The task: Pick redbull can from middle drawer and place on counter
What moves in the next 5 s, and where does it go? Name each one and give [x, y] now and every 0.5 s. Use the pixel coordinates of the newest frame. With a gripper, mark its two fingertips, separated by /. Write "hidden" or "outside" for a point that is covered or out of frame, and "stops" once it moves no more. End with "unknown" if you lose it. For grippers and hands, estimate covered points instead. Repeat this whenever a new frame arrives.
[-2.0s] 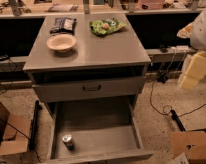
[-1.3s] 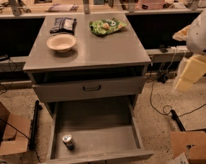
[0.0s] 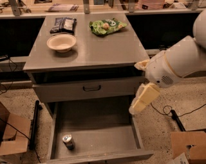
robot gripper with yellow fingers: [132, 112]/[135, 66] [128, 113]/[131, 68] [123, 116]/[127, 73] [111, 120]/[119, 81] [99, 125]/[108, 91] [94, 127]/[104, 97] [89, 130]/[99, 102] [83, 134]/[92, 107] [77, 141]/[85, 114] [70, 147]/[78, 119] [66, 151]/[71, 124]

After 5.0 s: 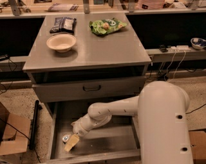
redbull can: [69, 142] [69, 142] [69, 142] [69, 141] [72, 137] [77, 132] [81, 127] [93, 114] [99, 100] [103, 90] [103, 90]
robot gripper with yellow fingers: [66, 151]/[71, 124] [64, 154]/[69, 129] [64, 154]/[67, 133] [63, 149]/[65, 134] [66, 141]/[68, 130] [70, 133]/[73, 123] [74, 127]/[78, 117] [86, 116]/[89, 105] [92, 102]/[94, 91] [95, 93]/[97, 82] [95, 93]/[97, 81]

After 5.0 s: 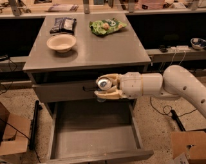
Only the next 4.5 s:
redbull can: [103, 90] [106, 76] [109, 54] [112, 33] [113, 18] [113, 19] [113, 23] [113, 30] [112, 37] [110, 40]
robot gripper with yellow fingers: [95, 93]/[97, 81] [98, 80]/[100, 68] [102, 60]/[102, 44] [104, 41]/[103, 23] [104, 27]/[104, 10] [104, 28]/[104, 12] [106, 33]/[104, 18] [107, 37]/[104, 24] [106, 43]/[103, 30] [102, 46]/[99, 34]

